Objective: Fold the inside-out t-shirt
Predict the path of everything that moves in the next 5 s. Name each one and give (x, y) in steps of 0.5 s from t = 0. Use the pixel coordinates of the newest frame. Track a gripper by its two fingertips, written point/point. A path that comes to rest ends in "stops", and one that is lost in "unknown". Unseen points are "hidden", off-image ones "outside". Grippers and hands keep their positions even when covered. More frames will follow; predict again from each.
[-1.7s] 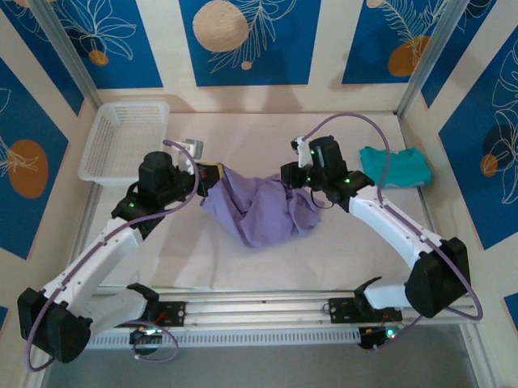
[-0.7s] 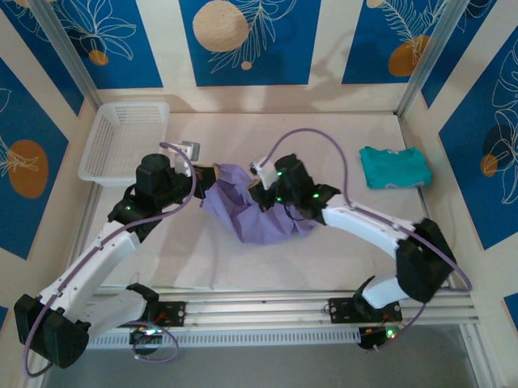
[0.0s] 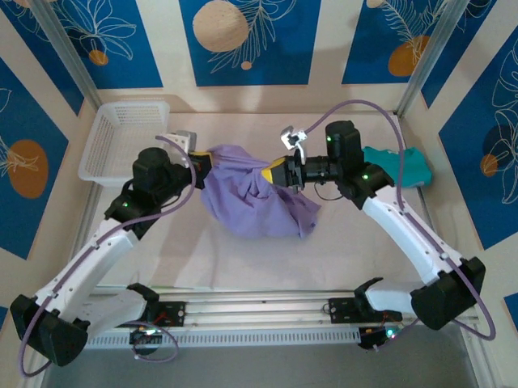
purple t-shirt: (254, 196) (261, 203) (266, 208) (266, 208) (265, 209) (261, 212) (261, 212) (258, 215) stops
robot's left gripper: (209, 154)/(209, 154) (215, 185)/(228, 191) (238, 191)/(247, 197) (247, 189)/(247, 189) (249, 184)/(249, 184) (249, 184)/(249, 184) (243, 182)/(243, 182) (223, 173)/(223, 173) (224, 182)/(235, 189) (246, 183)/(253, 189) (244, 178)/(244, 179)
robot's right gripper: (263, 172)/(263, 172) (260, 178)/(260, 178) (261, 178)/(261, 178) (266, 178)/(266, 178) (274, 178)/(281, 175) (266, 193)/(274, 187) (276, 180)/(276, 179) (273, 173)/(273, 172) (267, 170)/(267, 170) (267, 168)/(267, 167) (282, 156)/(283, 156)

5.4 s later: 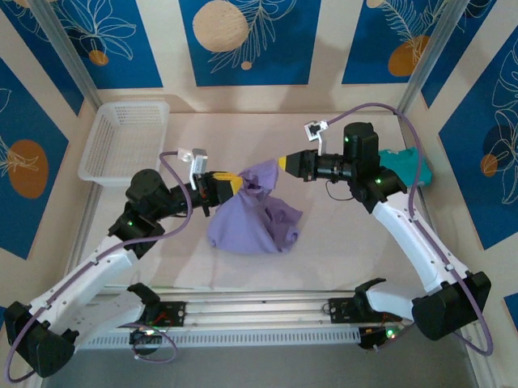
purple t-shirt: (255, 214) (253, 218) (253, 218) (253, 218) (261, 214) (263, 217) (263, 219) (264, 219) (264, 217) stops
robot's left gripper: (240, 179)/(241, 179) (243, 178)/(243, 178) (243, 177)/(243, 177) (243, 177)/(243, 177) (235, 171)/(235, 171) (228, 175)/(233, 179) (233, 173)/(250, 189) (252, 174)/(265, 187) (263, 183)/(263, 183) (261, 182)/(261, 182) (259, 180)/(259, 180)
robot's right gripper: (279, 161)/(281, 160) (276, 192)/(282, 188) (268, 213)/(275, 205) (261, 202)/(265, 198) (278, 181)/(278, 181) (279, 178)/(279, 178) (276, 182)/(277, 182) (277, 188)/(277, 187) (289, 179)/(289, 179) (294, 181)/(299, 179) (275, 193)/(280, 184)

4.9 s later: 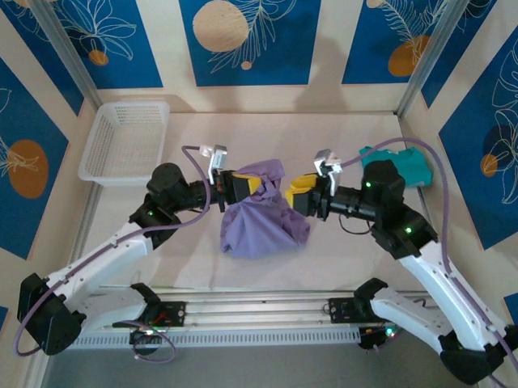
robot's left gripper: (259, 179)/(259, 180) (259, 182)/(259, 182) (259, 181)/(259, 181) (259, 181)/(259, 181) (259, 181)/(259, 181) (249, 178)/(254, 185) (239, 181)/(252, 197) (255, 184)/(255, 184) (245, 182)/(245, 182) stops
robot's right gripper: (285, 191)/(291, 183) (266, 188)/(268, 185) (272, 192)/(274, 186) (263, 193)/(263, 186) (267, 191)/(267, 190) (271, 186)/(271, 185) (260, 178)/(260, 178) (257, 179)/(257, 178) (276, 193)/(284, 185) (265, 197)/(277, 185) (260, 191)/(268, 182)

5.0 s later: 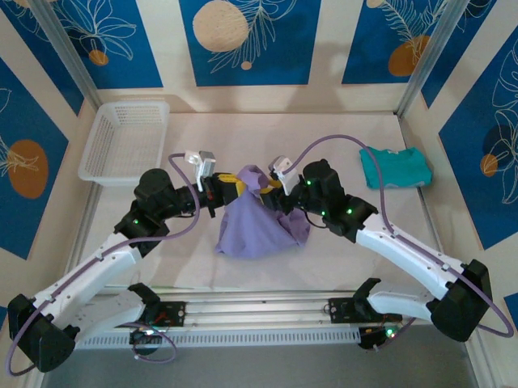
robot's left gripper: (245, 180)/(245, 180) (236, 172)/(236, 172) (221, 173)/(224, 174) (207, 183)/(222, 188) (245, 178)/(263, 195) (250, 174)/(255, 178) (249, 168)/(249, 168) (249, 161)/(249, 161) (239, 158)/(239, 158) (231, 159)/(232, 159) (240, 173)/(240, 173)
robot's right gripper: (260, 191)/(268, 182) (274, 176)/(274, 176) (274, 182)/(274, 181) (271, 176)/(271, 176) (271, 175)/(272, 175) (272, 175)/(272, 175) (273, 175)/(277, 174) (261, 202)/(270, 195) (263, 187)/(263, 187) (262, 197)/(262, 196) (269, 190)/(271, 188)

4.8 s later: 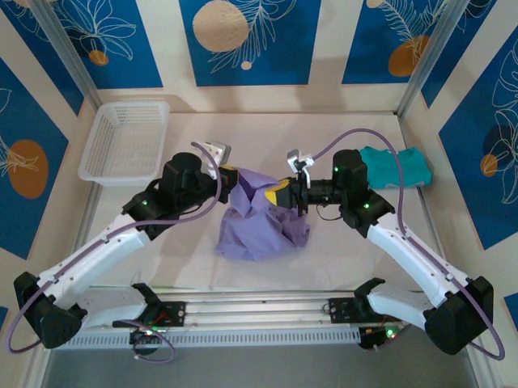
purple t-shirt: (260, 217) (260, 219) (259, 220) (258, 220) (258, 220) (262, 218) (262, 221) (261, 227) stops
robot's left gripper: (236, 170)/(236, 170) (249, 173)/(249, 173) (249, 172)/(249, 172) (249, 172)/(249, 172) (250, 172)/(250, 172) (231, 161)/(231, 161) (222, 163)/(222, 163) (220, 186)/(220, 186) (229, 248)/(230, 248) (227, 252)/(233, 252) (225, 256)/(234, 255)
robot's right gripper: (266, 193)/(266, 192) (270, 194)/(273, 192) (277, 203)/(284, 197) (260, 213)/(266, 204) (263, 203)/(265, 201) (286, 184)/(286, 183) (284, 198)/(285, 197) (285, 203)/(286, 202) (286, 236)/(286, 236) stops

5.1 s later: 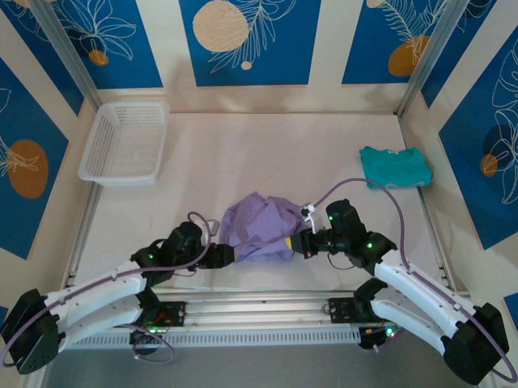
purple t-shirt: (262, 228) (262, 228) (262, 228) (258, 227) (250, 222) (248, 221) (251, 209) (250, 211) stops
robot's left gripper: (227, 255)/(236, 254) (232, 256)/(238, 255) (236, 255)/(239, 254) (213, 217)/(213, 217) (181, 186)/(181, 186) (182, 187)/(182, 187) (178, 174)/(178, 174) (132, 122)/(132, 122) (168, 179)/(168, 179) (171, 183)/(171, 183) (173, 180)/(173, 180)
robot's right gripper: (287, 240)/(288, 240) (288, 239)/(288, 239) (287, 239)/(288, 239) (271, 240)/(272, 239) (289, 206)/(300, 203) (291, 212)/(302, 211) (308, 183)/(308, 183) (349, 145)/(349, 145) (321, 195)/(331, 197) (279, 206)/(289, 207) (279, 188)/(280, 188)

